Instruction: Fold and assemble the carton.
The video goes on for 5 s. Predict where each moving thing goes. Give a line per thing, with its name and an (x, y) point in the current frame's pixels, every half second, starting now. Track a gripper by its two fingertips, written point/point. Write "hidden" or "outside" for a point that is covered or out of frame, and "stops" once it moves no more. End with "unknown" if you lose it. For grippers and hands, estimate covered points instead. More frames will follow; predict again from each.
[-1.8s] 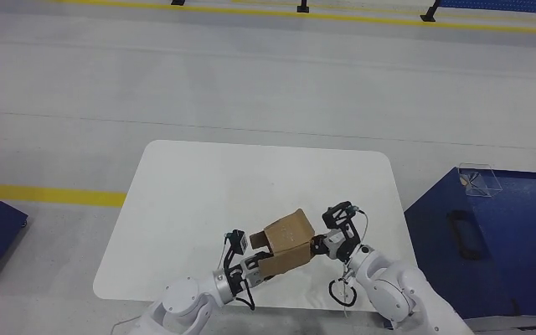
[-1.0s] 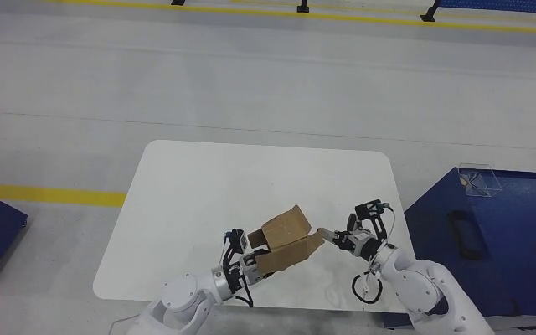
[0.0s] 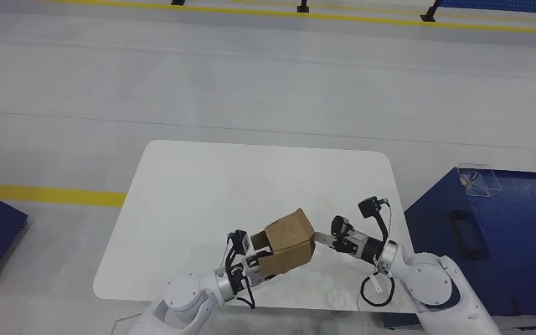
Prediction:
brown cardboard carton: (286, 243) (287, 244) (288, 243) (287, 245) (288, 244) (280, 233) (268, 234) (258, 247) stops
robot's left gripper: (293, 253)/(293, 252) (294, 253)/(294, 253) (294, 252)/(294, 252) (296, 255)/(296, 254) (296, 254)/(296, 254) (295, 238)/(295, 237) (270, 255)/(270, 255) (281, 260)/(264, 247) (269, 268)/(246, 218) (261, 273)/(243, 221) (223, 279)/(248, 239)
robot's right gripper: (313, 236)/(332, 223) (305, 239)/(327, 225) (308, 233)/(328, 221) (302, 241)/(322, 229) (357, 206)/(367, 203) (357, 206)/(366, 203) (354, 208)/(366, 206) (355, 208)/(367, 207) (355, 208)/(367, 207) (355, 208)/(367, 207) (292, 208)/(330, 200)

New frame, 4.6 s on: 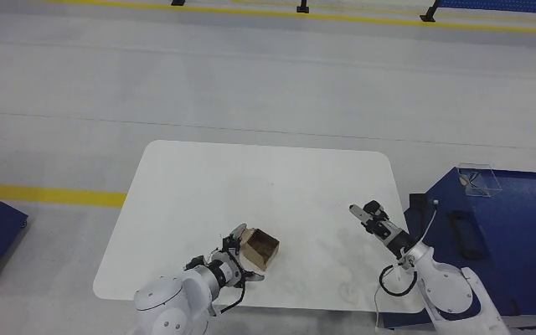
robot's left gripper: (259, 274)/(243, 221) (219, 283)/(247, 246) (228, 283)/(260, 251) (234, 284)/(264, 250) (249, 278)/(280, 244) (254, 270)/(272, 234) (249, 255)/(252, 221) (243, 257)/(232, 226) (239, 252)/(228, 223) (235, 241)/(220, 213) (233, 227)/(213, 206)
robot's right gripper: (350, 207)/(364, 206) (283, 211)/(322, 200) (265, 236)/(300, 216) (267, 230)/(303, 213) (270, 217)/(307, 207) (277, 212)/(315, 204) (270, 218)/(308, 206) (262, 230)/(301, 214) (259, 233)/(298, 215) stops

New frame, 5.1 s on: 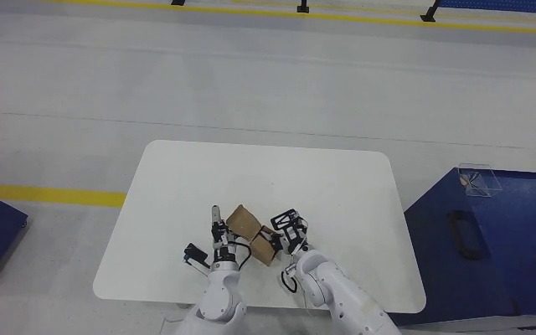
brown cardboard carton: (254, 237) (262, 237) (273, 238) (280, 235) (281, 234) (279, 234) (275, 234) (282, 233) (284, 233) (284, 239) (288, 240)
robot's left gripper: (235, 225)/(214, 206) (247, 227)/(228, 209) (263, 244)/(252, 219) (288, 244)/(284, 218) (263, 248)/(251, 223) (266, 248)/(244, 221) (256, 237)/(234, 214) (259, 222)/(232, 207) (264, 219)/(243, 200) (265, 229)/(250, 204) (257, 231)/(236, 209)
robot's right gripper: (259, 233)/(297, 215) (273, 220)/(311, 206) (285, 211)/(325, 202) (293, 207)/(332, 201) (280, 219)/(320, 207) (276, 221)/(316, 208) (273, 223)/(313, 209) (272, 224)/(312, 208) (305, 211)/(345, 206) (291, 222)/(329, 212) (292, 217)/(329, 208)

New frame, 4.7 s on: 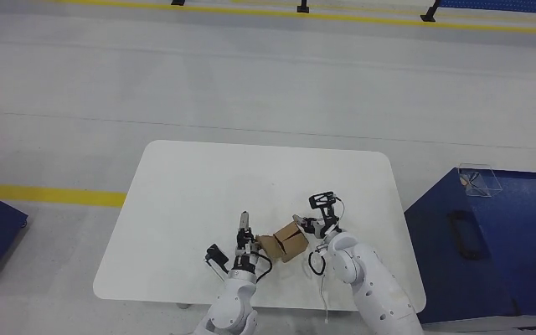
brown cardboard carton: (285, 242) (291, 238) (291, 240) (290, 240) (292, 240) stops
robot's left gripper: (261, 235)/(244, 211) (273, 226)/(254, 203) (274, 226)/(257, 201) (271, 235)/(260, 209) (260, 262)/(286, 237) (277, 249)/(291, 232) (283, 248)/(293, 233) stops
robot's right gripper: (291, 217)/(329, 208) (292, 217)/(329, 208) (309, 204)/(347, 203) (308, 203)/(345, 201) (302, 210)/(339, 206) (304, 209)/(341, 206) (298, 218)/(336, 211) (297, 219)/(333, 212) (303, 212)/(339, 208) (301, 219)/(335, 213) (299, 223)/(333, 216)

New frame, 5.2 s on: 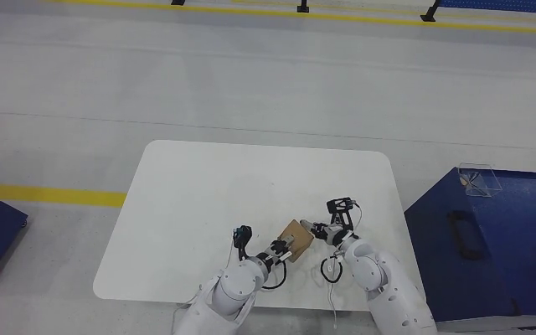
brown cardboard carton: (296, 240) (296, 240) (297, 239) (297, 239) (297, 239) (298, 238) (298, 236) (295, 236) (281, 244) stops
robot's left gripper: (282, 249)/(292, 235) (281, 249)/(292, 234) (279, 246)/(292, 229) (271, 239)/(293, 218) (271, 226)/(311, 255) (280, 227)/(310, 253) (288, 228)/(308, 240) (274, 238)/(293, 231) (256, 222)/(292, 223) (291, 228)/(293, 229) (293, 232)/(293, 232)
robot's right gripper: (299, 222)/(333, 216) (298, 222)/(330, 215) (298, 221)/(331, 215) (303, 213)/(336, 209) (308, 207)/(340, 208) (308, 207)/(340, 208) (325, 194)/(356, 201) stops

